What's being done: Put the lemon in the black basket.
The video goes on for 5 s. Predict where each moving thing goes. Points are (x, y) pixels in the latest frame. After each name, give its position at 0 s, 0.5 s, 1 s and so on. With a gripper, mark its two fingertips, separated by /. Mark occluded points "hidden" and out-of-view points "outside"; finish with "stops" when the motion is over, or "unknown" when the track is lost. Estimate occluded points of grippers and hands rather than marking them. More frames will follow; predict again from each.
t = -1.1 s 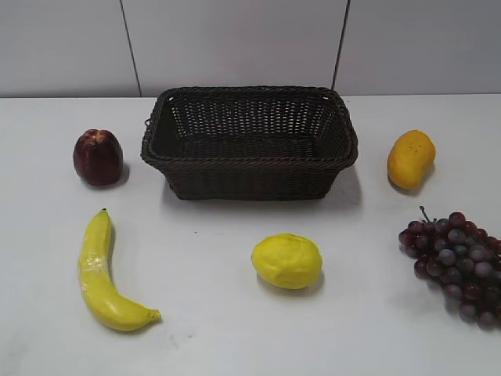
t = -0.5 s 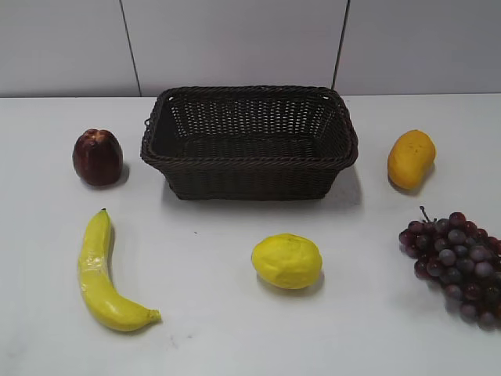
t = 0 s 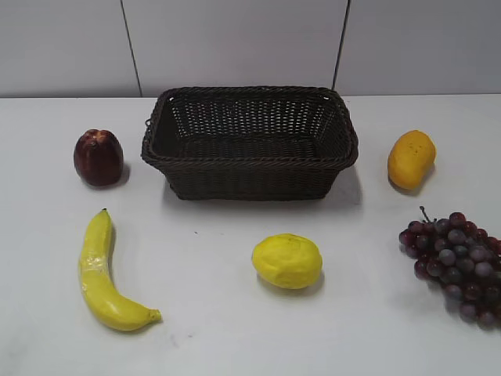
yellow lemon: (287, 261) (287, 261) (287, 261) (287, 261) (287, 261) (287, 261) (287, 261) (286, 260) (282, 220) (280, 100) (278, 58)
robot's left gripper: outside outside outside/(2, 200) (175, 162)/(183, 216) (268, 196)/(255, 249) (309, 220)/(296, 269) (316, 234)/(303, 280) (312, 247)/(300, 289) (310, 220)/(300, 264) (294, 78)/(303, 119) (286, 39)/(310, 66)

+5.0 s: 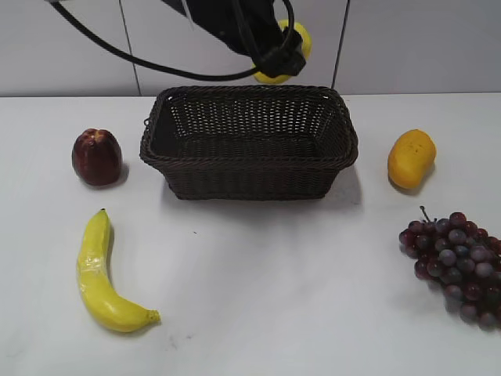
yellow lemon: (279, 52) (273, 129) (268, 141) (263, 144) stops
robot's left gripper: (285, 30)/(310, 58) (282, 123)/(302, 146) (264, 125)/(291, 149) (222, 63)/(251, 80) (94, 93)/(129, 105) (17, 115)/(59, 122) outside outside outside stops

